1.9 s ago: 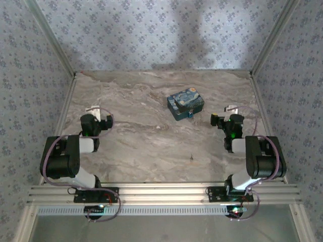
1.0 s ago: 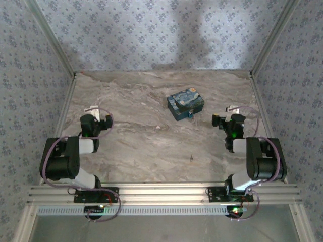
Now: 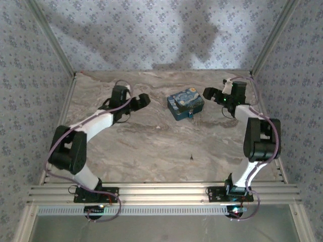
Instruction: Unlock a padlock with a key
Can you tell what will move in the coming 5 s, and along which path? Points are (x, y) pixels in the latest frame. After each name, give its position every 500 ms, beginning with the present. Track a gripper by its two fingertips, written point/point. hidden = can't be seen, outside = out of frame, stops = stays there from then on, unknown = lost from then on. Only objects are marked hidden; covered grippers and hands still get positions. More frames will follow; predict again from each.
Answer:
blue Starry Night tin box: (185, 104) (185, 104) (183, 105) (170, 112) (165, 114) stops
small blue padlock: (191, 115) (190, 115) (188, 117) (169, 124) (162, 126) stops
robot's left gripper: (135, 104)/(147, 98) (161, 103)/(172, 97) (167, 104)/(177, 98) (155, 106)/(166, 101) (143, 105)/(156, 99) (139, 108)/(154, 106) (151, 111)/(165, 111) (151, 110)/(166, 110) (151, 110)/(165, 110) (149, 108)/(163, 108) (148, 108)/(163, 107)
robot's right gripper: (205, 90)/(218, 94) (195, 89)/(205, 92) (188, 99)/(197, 101) (176, 112)/(185, 112) (175, 114)/(186, 114) (187, 136)/(198, 136) (188, 157)/(197, 158) (189, 159)/(194, 159) (189, 158)/(192, 158) (189, 157)/(189, 157) (188, 151)/(188, 151)

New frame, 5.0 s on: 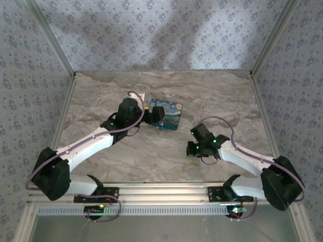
small metal key: hidden hidden hidden hidden hidden (177, 118) (172, 117) (168, 116) stops
robot's left gripper: (148, 108)/(163, 107) (158, 106)/(170, 106) (175, 109)/(182, 109) (179, 109)/(182, 110) (179, 109)/(179, 109) (172, 105)/(172, 105) (168, 105)/(168, 105) (169, 108)/(169, 108) stops
robot's right gripper: (188, 151)/(188, 151) (184, 126)/(184, 127) (183, 117)/(183, 117) (181, 114)/(181, 114) (181, 114)/(181, 115) (179, 115)/(182, 115) (175, 112)/(179, 109) (169, 115)/(172, 112) (168, 115)/(170, 112) stops

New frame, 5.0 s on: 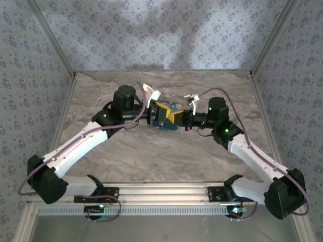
robot's left gripper: (168, 108)/(169, 109) (146, 103)/(159, 108) (141, 122)/(153, 121) (150, 126)/(160, 125) (153, 124)/(163, 123) (155, 121)/(164, 120) (156, 123)/(164, 123) (158, 123)/(165, 122) (161, 124)/(167, 124) stops
robot's right gripper: (169, 115)/(169, 115) (173, 114)/(173, 114) (174, 113)/(174, 113) (170, 109)/(170, 109) (170, 111)/(170, 111) stops

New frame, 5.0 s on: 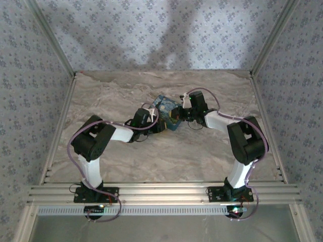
robot's left gripper: (162, 125)/(165, 124) (163, 124)/(165, 123) (164, 125)/(166, 125) (166, 125)/(168, 124) (167, 126)/(169, 125) (167, 126)/(169, 125) (167, 126)/(169, 125) (167, 125)/(169, 124) (168, 124)/(170, 123) (168, 123)/(170, 122) (169, 121)/(171, 120)
robot's right gripper: (170, 113)/(170, 113) (172, 111)/(173, 110) (173, 131)/(173, 131) (173, 136)/(173, 135) (173, 133)/(173, 133) (173, 132)/(173, 132) (172, 130)/(172, 130) (172, 129)/(172, 129) (172, 128)/(172, 127) (172, 125)/(173, 125) (172, 122)/(172, 122)

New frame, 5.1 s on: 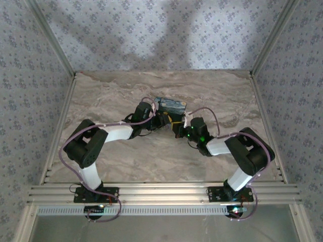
robot's left gripper: (169, 121)/(171, 120) (169, 123)/(171, 121) (168, 127)/(172, 124) (159, 126)/(164, 122) (161, 125)/(165, 120) (162, 127)/(165, 123) (163, 126)/(165, 123) stops
robot's right gripper: (172, 122)/(172, 122) (172, 124)/(172, 124) (172, 126)/(173, 126) (171, 127)/(171, 127) (169, 127)/(169, 128) (167, 128)/(167, 128) (165, 129)/(165, 129) (165, 128)/(167, 129) (171, 121)/(175, 124) (176, 118)/(190, 112) (170, 137)/(178, 119)

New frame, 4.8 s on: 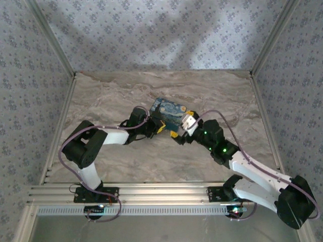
robot's left gripper: (164, 125)/(164, 124) (165, 126)/(165, 125) (165, 126)/(166, 125) (166, 126)/(166, 126) (166, 126)/(166, 125) (165, 126)/(166, 125) (165, 126)/(166, 125) (165, 126)/(166, 125) (165, 126)/(166, 124) (160, 126)/(164, 120) (145, 123)/(152, 115)
robot's right gripper: (172, 129)/(184, 113) (170, 141)/(173, 125) (167, 138)/(169, 128) (166, 133)/(168, 127) (167, 129)/(168, 128) (167, 129)/(167, 128) (167, 128)/(167, 128) (167, 128)/(167, 128) (166, 128)/(167, 128) (166, 129)/(167, 129) (169, 132)/(169, 132)

